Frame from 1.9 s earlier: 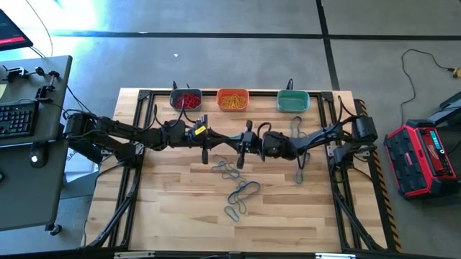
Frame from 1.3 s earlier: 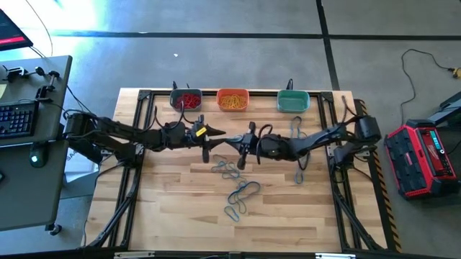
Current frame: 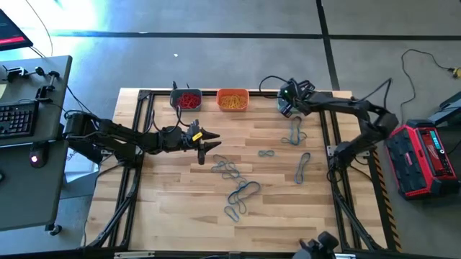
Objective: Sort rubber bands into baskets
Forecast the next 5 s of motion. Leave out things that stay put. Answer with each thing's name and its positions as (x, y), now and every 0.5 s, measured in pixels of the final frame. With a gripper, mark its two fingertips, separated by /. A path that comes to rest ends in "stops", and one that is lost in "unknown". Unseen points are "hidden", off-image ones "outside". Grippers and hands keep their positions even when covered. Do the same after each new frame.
robot's right gripper: (292, 97)/(292, 97) (293, 100)/(296, 98) (295, 105)/(301, 100) (294, 98)/(301, 96) (291, 105)/(297, 103) (292, 112)/(298, 111) (294, 114)/(296, 114) (290, 112)/(290, 112) (290, 108)/(290, 108) (290, 110)/(290, 110) (291, 107)/(291, 107)

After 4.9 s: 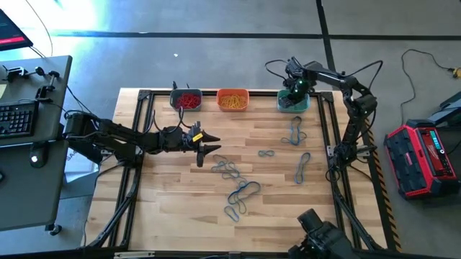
robot's right gripper: (291, 107)/(291, 107) (289, 96)/(289, 96) (281, 105)/(281, 105) (293, 133)/(293, 133) (292, 136)/(298, 134) (291, 132)/(300, 132) (291, 132)/(299, 131) (292, 129)/(301, 128) (291, 129)/(300, 128) (291, 131)/(300, 130) (291, 131)/(294, 131)

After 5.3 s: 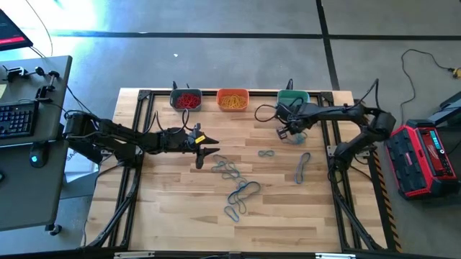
blue rubber band: (297, 132) (295, 114) (297, 108) (297, 107) (296, 106) (295, 105) stops
robot's right gripper: (293, 130)/(294, 130) (296, 105)/(296, 105) (299, 98)/(299, 98) (293, 98)/(293, 98) (293, 98)/(293, 98) (290, 100)/(290, 100) (289, 100)/(289, 100) (286, 104)/(288, 100) (283, 101)/(284, 100) (291, 98)/(292, 96) (293, 129)/(293, 129)

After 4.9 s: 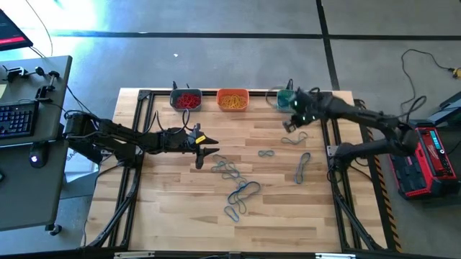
blue rubber band: (302, 168) (302, 168) (302, 168) (302, 168) hidden hidden (302, 168) (302, 168) hidden hidden (297, 157)
robot's right gripper: (293, 122)/(294, 121) (296, 149)/(296, 149) (301, 167)/(302, 161) (303, 171)/(302, 164) (299, 174)/(297, 168) (295, 177)/(294, 175) (286, 170)/(286, 170) (290, 178)/(292, 177) (296, 181)/(300, 178) (297, 182)/(298, 182) (282, 173)/(282, 172)

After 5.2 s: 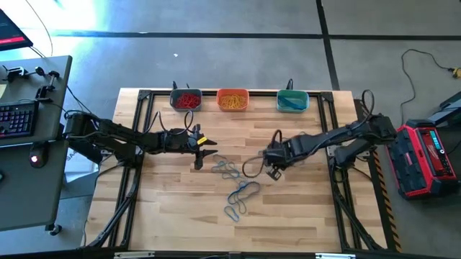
blue rubber band: (297, 157) (294, 150) (294, 131) (296, 116) (293, 108) (291, 104) (291, 102) (291, 102) (292, 102) (292, 102) hidden
robot's right gripper: (279, 163)/(279, 163) (279, 142)/(279, 142) (285, 123)/(285, 123) (291, 108)/(291, 108) (284, 95)/(284, 95) (281, 82)/(281, 82) (277, 84)/(277, 84) (288, 89)/(288, 89) (290, 95)/(295, 93) (285, 101)/(290, 98) (269, 118)/(269, 118)

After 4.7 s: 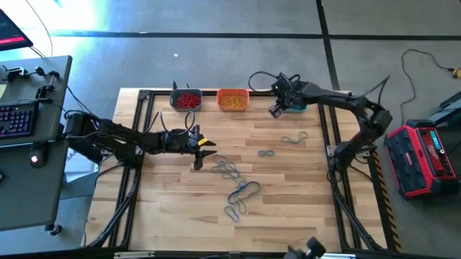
blue rubber band: (243, 192) (243, 192) (243, 192) (243, 192) (248, 187) (253, 178) (258, 160) (269, 145) hidden hidden hidden
robot's right gripper: (281, 103)/(282, 102) (262, 140)/(262, 140) (258, 179)/(258, 177) (249, 185)/(250, 180) (252, 183)/(252, 183) (260, 171)/(260, 171) (263, 149)/(263, 149) (282, 125)/(282, 125) (302, 96)/(302, 96) (296, 85)/(296, 85) (301, 88)/(302, 87)

